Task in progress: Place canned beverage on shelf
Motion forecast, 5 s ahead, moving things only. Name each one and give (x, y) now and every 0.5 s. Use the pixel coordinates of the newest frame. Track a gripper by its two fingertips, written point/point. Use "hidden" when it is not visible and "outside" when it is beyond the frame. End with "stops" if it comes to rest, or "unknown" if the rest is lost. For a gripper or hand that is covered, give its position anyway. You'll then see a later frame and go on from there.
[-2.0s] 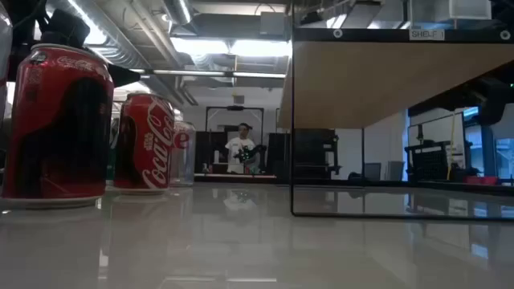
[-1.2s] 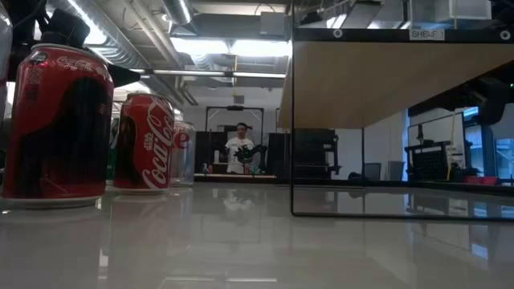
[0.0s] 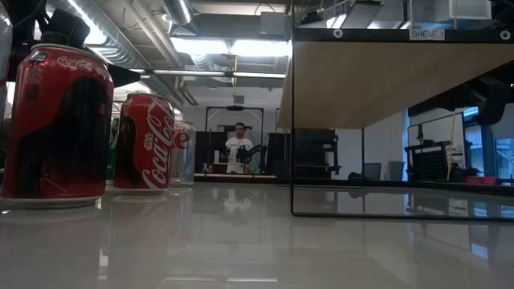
robot's left gripper: (141, 79)/(141, 79) (141, 79)/(141, 79) (144, 66)/(144, 63) (145, 71)/(144, 54) (145, 48)/(142, 26) (179, 25)/(183, 7) (202, 14)/outside (213, 27)/(222, 16) (195, 72)/(202, 63) (191, 77)/(200, 70) (189, 79)/(200, 71)

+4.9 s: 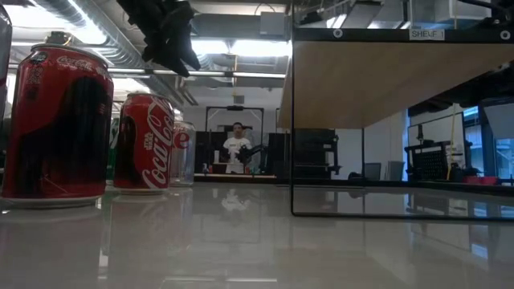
silver Diet Coke can: (178, 154) (178, 154) (178, 154) (178, 154) (178, 154) (178, 154) (178, 154) (186, 146) (210, 112) (235, 67) (256, 55)
robot's left gripper: (190, 78)/(200, 70) (176, 102)/(189, 95) (177, 118)/(191, 112) (171, 132)/(183, 129) (173, 137)/(186, 134) (173, 138)/(186, 135) (176, 146)/(190, 145) (183, 141)/(193, 139) (208, 105)/(220, 98) (230, 61)/(242, 47) (268, 34)/(281, 18)
robot's right gripper: (406, 96)/(406, 96) (406, 96)/(406, 96) (405, 96)/(405, 96) (405, 96)/(405, 96) (405, 96)/(405, 96) (405, 97)/(405, 97) (405, 97)/(405, 97) (405, 96)/(405, 96) (405, 87)/(398, 96) (411, 37)/(395, 65) (413, 25)/(396, 54)

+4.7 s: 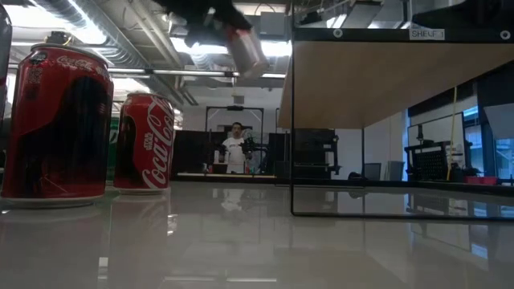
silver Diet Coke can: (245, 50) (264, 58) (283, 66) (298, 74) (300, 80) hidden hidden hidden hidden hidden hidden
robot's left gripper: (241, 44)/(252, 28) (283, 40)/(297, 26) (296, 70)/(311, 60) (292, 76)/(306, 67) (295, 83)/(310, 73) (297, 81)/(312, 72) (299, 81)/(315, 70) (297, 82)/(317, 67) (299, 55)/(317, 38) (257, 4)/outside (239, 31)/(248, 17)
robot's right gripper: (414, 23)/(396, 53) (413, 28)/(396, 57) (412, 34)/(396, 61) (410, 38)/(395, 64) (410, 38)/(395, 65) (410, 42)/(395, 67) (410, 41)/(395, 67) (410, 38)/(395, 65) (411, 9)/(398, 40) outside/(368, 17) (317, 23)/(330, 31)

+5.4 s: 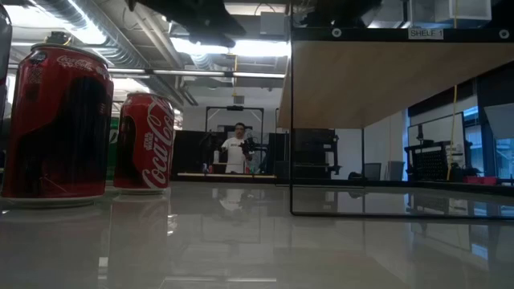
robot's right gripper: (304, 41)/(320, 46) (299, 41)/(313, 48) (296, 37)/(308, 48) (292, 65)/(305, 72) (295, 68)/(304, 73) (302, 62)/(305, 71) (332, 59)/(324, 65) (349, 64)/(338, 70) (352, 67)/(338, 70) stops

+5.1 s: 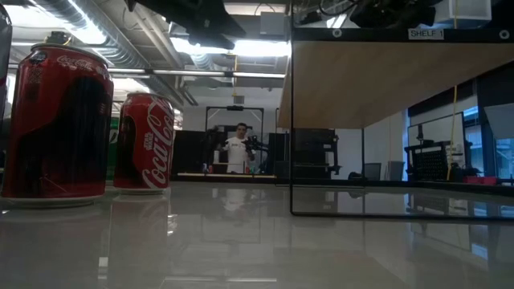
robot's right gripper: (351, 70)/(338, 72) (354, 76)/(338, 77) (349, 70)/(335, 72) (353, 46)/(339, 49) (352, 48)/(343, 53) (350, 50)/(350, 64) (348, 52)/(346, 68) (345, 67)/(345, 74) (343, 75)/(343, 81) (347, 73)/(339, 77) (349, 74)/(340, 77)

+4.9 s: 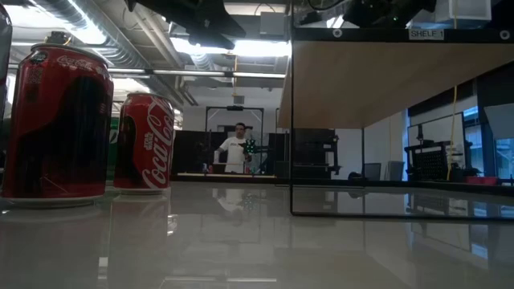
robot's left gripper: (237, 48)/(246, 36) (237, 48)/(246, 36) (237, 48)/(246, 36) (237, 48)/(246, 36) (237, 48)/(246, 36) (237, 48)/(246, 36) (237, 48)/(246, 36) (237, 48)/(246, 36) (246, 35)/(253, 12) (222, 24)/outside (162, 49)/(194, 12)
robot's right gripper: (348, 74)/(340, 77) (350, 78)/(342, 80) (350, 78)/(342, 80) (349, 78)/(341, 79) (349, 78)/(341, 79) (350, 78)/(341, 79) (347, 71)/(338, 73) (347, 33)/(338, 38) outside outside/(362, 1) outside/(366, 5)

